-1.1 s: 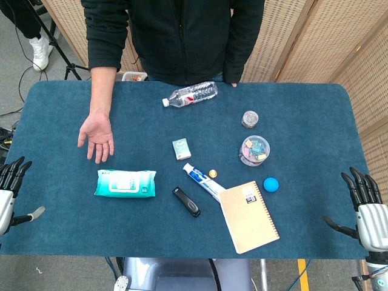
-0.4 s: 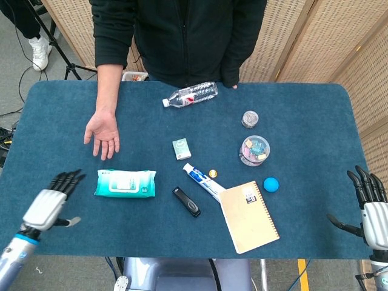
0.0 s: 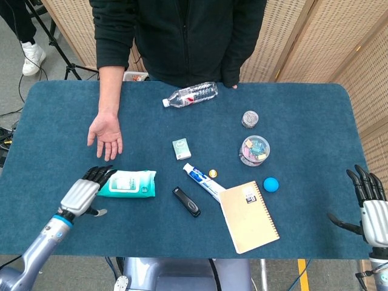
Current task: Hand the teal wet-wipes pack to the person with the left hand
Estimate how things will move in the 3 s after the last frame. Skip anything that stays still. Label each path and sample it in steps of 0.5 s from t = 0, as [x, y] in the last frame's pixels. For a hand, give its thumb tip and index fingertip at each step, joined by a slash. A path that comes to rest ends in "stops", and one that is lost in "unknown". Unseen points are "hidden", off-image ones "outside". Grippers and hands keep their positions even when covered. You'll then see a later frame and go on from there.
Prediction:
teal wet-wipes pack: [125, 184] [125, 184] [125, 188] [115, 164] [108, 139] stops
left robot hand: [107, 211]/[117, 170] [122, 202]/[132, 166] [125, 199]/[132, 174] [114, 178]/[118, 151] [108, 153]/[109, 126] [107, 148]/[106, 110] [74, 163]/[62, 117]
person's hand: [89, 145]/[99, 157] [86, 146]/[97, 158] [87, 146]/[97, 158] [87, 146]/[97, 158] [86, 146]/[94, 159] [84, 143]/[92, 157] [82, 140]/[92, 155]

